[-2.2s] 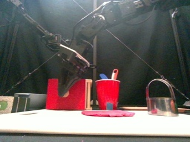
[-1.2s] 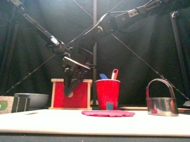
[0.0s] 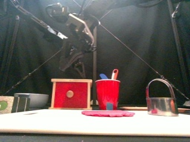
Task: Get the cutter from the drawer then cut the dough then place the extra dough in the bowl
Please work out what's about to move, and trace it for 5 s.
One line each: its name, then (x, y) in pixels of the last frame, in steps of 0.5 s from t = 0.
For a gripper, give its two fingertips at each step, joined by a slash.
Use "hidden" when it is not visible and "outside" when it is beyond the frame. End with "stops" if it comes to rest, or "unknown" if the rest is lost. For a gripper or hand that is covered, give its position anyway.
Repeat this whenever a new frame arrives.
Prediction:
round metal cutter with handle: (162, 100) (162, 100) (162, 100) (162, 100) (162, 100) (159, 97) (143, 91) (117, 89) (105, 92) (108, 95) (108, 96)
robot's left gripper: (84, 76)/(84, 75) (95, 66)/(95, 65) (99, 55)/(100, 54) (94, 42)/(95, 41) (91, 46)/(92, 45) (90, 49)/(90, 47) (88, 51)/(88, 50) (74, 55)/(75, 54) (70, 57)/(70, 56) stops
robot's right gripper: (64, 64)/(65, 64) (98, 57)/(98, 58) (133, 55)/(132, 56) (158, 49)/(149, 59) (158, 72)/(149, 78) (157, 79)/(151, 82) (139, 68)/(136, 72) (107, 67)/(106, 70) (102, 70)/(101, 73) (104, 74)/(103, 77) (103, 75)/(103, 78)

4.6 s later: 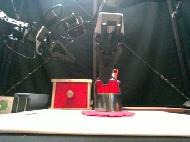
robot's left gripper: (70, 57)/(70, 56) (70, 57)/(70, 56) (69, 57)/(70, 56) (71, 54)/(71, 53) (75, 54)/(75, 53) (86, 48)/(87, 45) (86, 46)/(87, 36) (86, 59)/(84, 49) (85, 77)/(83, 71) (89, 80)/(87, 74) (89, 82)/(88, 77)
robot's right gripper: (103, 74)/(103, 77) (103, 75)/(103, 78) (102, 75)/(102, 79) (91, 65)/(94, 71) (108, 49)/(107, 60) (122, 47)/(117, 59) (130, 49)/(123, 63) (122, 68)/(119, 77) (126, 63)/(121, 74) (121, 69)/(118, 79) (121, 76)/(117, 85)

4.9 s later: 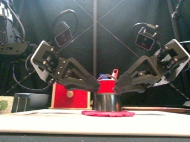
robot's left gripper: (90, 82)/(89, 76) (89, 83)/(89, 77) (90, 83)/(89, 78) (90, 84)/(89, 80) (91, 85)/(90, 81) (90, 85)/(89, 81) (90, 84)/(89, 81) (89, 87)/(87, 85) (89, 88)/(87, 86) (88, 93)/(87, 91) (86, 97)/(84, 96)
robot's right gripper: (122, 74)/(118, 84) (120, 78)/(117, 87) (120, 78)/(117, 87) (120, 81)/(118, 87) (121, 82)/(119, 87) (121, 83)/(119, 88) (121, 83)/(119, 88) (124, 88)/(122, 93) (126, 92)/(124, 97) (130, 97)/(128, 101) (128, 95)/(126, 100)

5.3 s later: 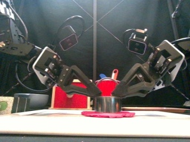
robot's left gripper: (85, 98)/(84, 97) (85, 100)/(84, 99) (84, 102)/(84, 101) (83, 103)/(83, 102) (83, 103)/(83, 102) (83, 104)/(83, 102) (83, 104)/(82, 103) (83, 105)/(82, 104) (85, 100)/(84, 97) (87, 91)/(86, 85) (88, 79)/(86, 71)
robot's right gripper: (128, 95)/(126, 99) (125, 96)/(123, 100) (125, 97)/(123, 101) (125, 99)/(124, 103) (126, 100)/(124, 104) (126, 101)/(125, 104) (126, 101)/(124, 104) (127, 102)/(125, 105) (122, 97)/(121, 104) (119, 86)/(117, 98) (114, 63)/(110, 79)

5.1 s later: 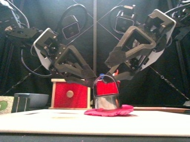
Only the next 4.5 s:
round metal cutter with handle: (107, 95) (109, 98) stops
robot's left gripper: (88, 79)/(86, 71) (86, 80)/(84, 73) (87, 81)/(82, 79) (88, 84)/(84, 84) (87, 88)/(85, 89) (87, 93)/(85, 94) (86, 96)/(84, 98) (86, 97)/(84, 99) (86, 99)/(84, 101) (85, 101)/(84, 103)
robot's right gripper: (112, 60)/(108, 76) (110, 72)/(108, 84) (117, 60)/(116, 77) (115, 59)/(114, 75) (114, 68)/(116, 79) (109, 71)/(112, 81) (106, 75)/(109, 85) (104, 76)/(107, 84) (104, 78)/(105, 81) (103, 74)/(104, 78)

